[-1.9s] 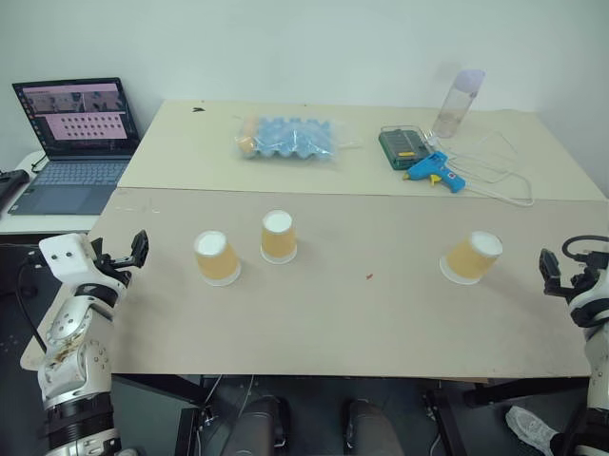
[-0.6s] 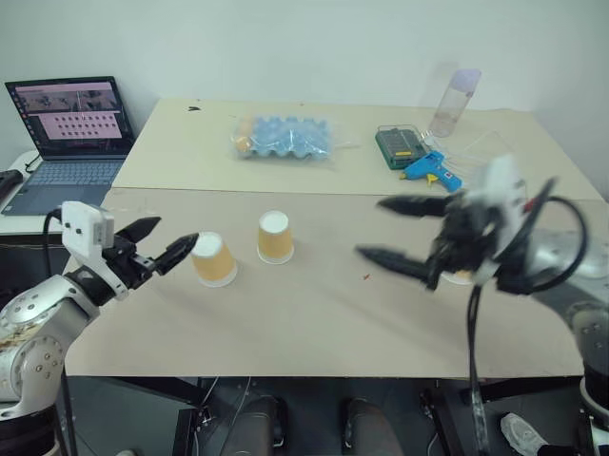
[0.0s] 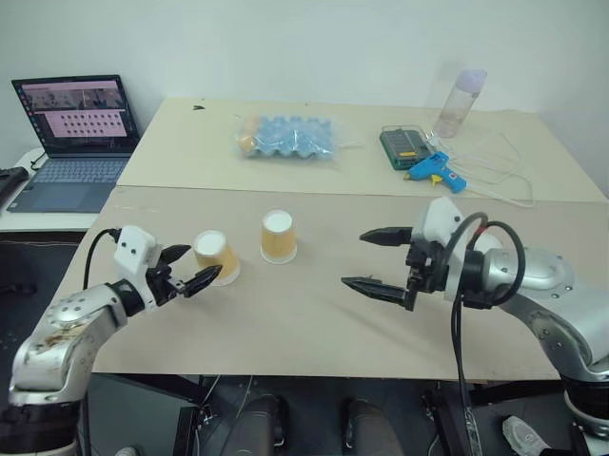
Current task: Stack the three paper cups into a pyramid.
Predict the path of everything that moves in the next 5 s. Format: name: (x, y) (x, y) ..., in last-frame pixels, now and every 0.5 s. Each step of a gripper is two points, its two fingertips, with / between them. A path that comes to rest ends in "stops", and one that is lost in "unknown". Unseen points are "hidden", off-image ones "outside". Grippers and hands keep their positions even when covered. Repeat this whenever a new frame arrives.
yellow paper cup: (216, 258) (218, 258) (223, 260) (271, 283) (303, 285) (331, 282) (360, 279) stops
yellow paper cup: (277, 237) (277, 237) (277, 237) (279, 237) (288, 238) (299, 239) (309, 240) (311, 244) (315, 244) (319, 243) (324, 244)
left gripper: (223, 266)/(191, 246) (247, 251)/(217, 230) (249, 247)/(228, 232) (299, 283)/(289, 257) (331, 279)/(322, 249) (359, 267)/(347, 233) (386, 254)/(372, 217) (330, 217)/(299, 194) (312, 240)/(280, 220) (332, 244)/(303, 221) (346, 243)/(317, 219)
right gripper: (342, 279)/(359, 237) (346, 272)/(368, 231) (348, 267)/(373, 227) (370, 258)/(398, 221) (379, 255)/(409, 218) (384, 253)/(417, 217) (389, 251)/(424, 216) (382, 253)/(414, 219) (379, 252)/(411, 218) (381, 256)/(413, 222) (391, 262)/(424, 229)

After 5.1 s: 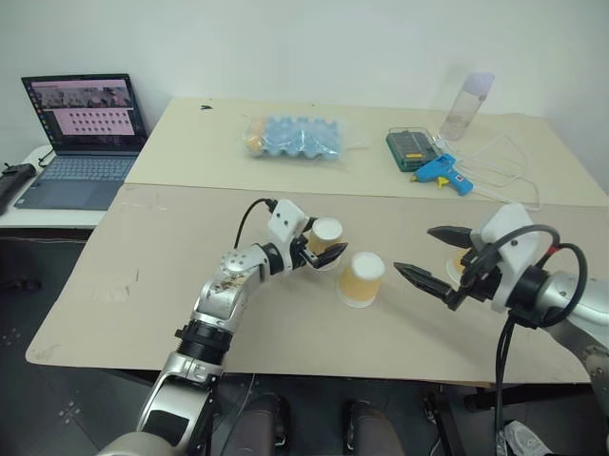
yellow paper cup: (360, 279) (360, 279) (360, 279) (360, 279) (360, 279) (383, 282) (383, 282) (382, 282) (381, 281) stops
yellow paper cup: (324, 244) (326, 244) (323, 241) (319, 260) (315, 278) (338, 276) (340, 279) (339, 279) (337, 279) (332, 279) (332, 279)
yellow paper cup: (475, 260) (475, 260) (475, 260) (475, 260) (475, 260) (475, 260) (475, 260) (475, 260) (475, 260) (469, 257) (464, 253)
left gripper: (348, 243)/(319, 219) (344, 240)/(316, 218) (339, 237)/(315, 219) (333, 260)/(314, 237) (326, 284)/(314, 254) (351, 280)/(338, 251) (355, 295)/(340, 255) (344, 291)/(332, 249) (332, 285)/(324, 241) (329, 281)/(322, 236) (330, 278)/(322, 233)
right gripper: (393, 263)/(426, 231) (393, 262)/(426, 231) (392, 263)/(425, 231) (393, 261)/(427, 229) (394, 258)/(429, 227) (396, 258)/(432, 227) (396, 257)/(431, 226) (433, 271)/(475, 247) (479, 287)/(529, 273) (482, 286)/(532, 282) (457, 252)/(502, 253)

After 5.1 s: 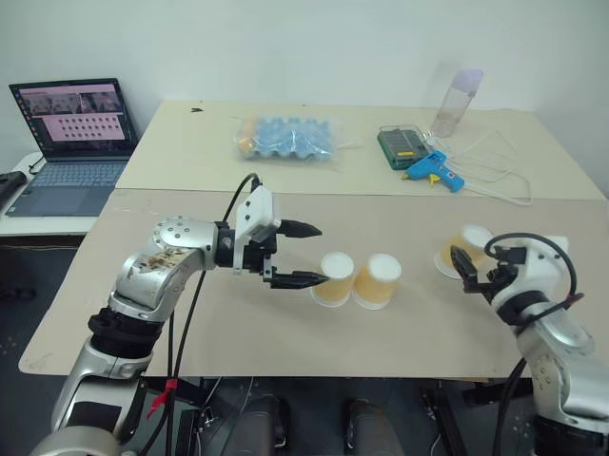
yellow paper cup: (463, 252) (459, 249) (460, 248) (457, 189) (401, 198) (366, 235) (366, 239) stops
left gripper: (330, 277)/(323, 233) (330, 277)/(320, 233) (330, 276)/(320, 232) (330, 275)/(319, 230) (331, 275)/(319, 230) (331, 275)/(319, 230) (330, 275)/(317, 230) (329, 274)/(316, 230) (327, 271)/(314, 227) (281, 236)/(256, 209) (203, 206)/(166, 205)
right gripper: (452, 245)/(496, 247) (450, 233)/(489, 235) (453, 227)/(486, 228) (447, 169)/(488, 156) (387, 190)/(415, 157) (350, 234)/(366, 196) (349, 241)/(363, 202) (355, 235)/(370, 191) (395, 178)/(415, 127) (494, 130)/(525, 100) (481, 196)/(523, 192)

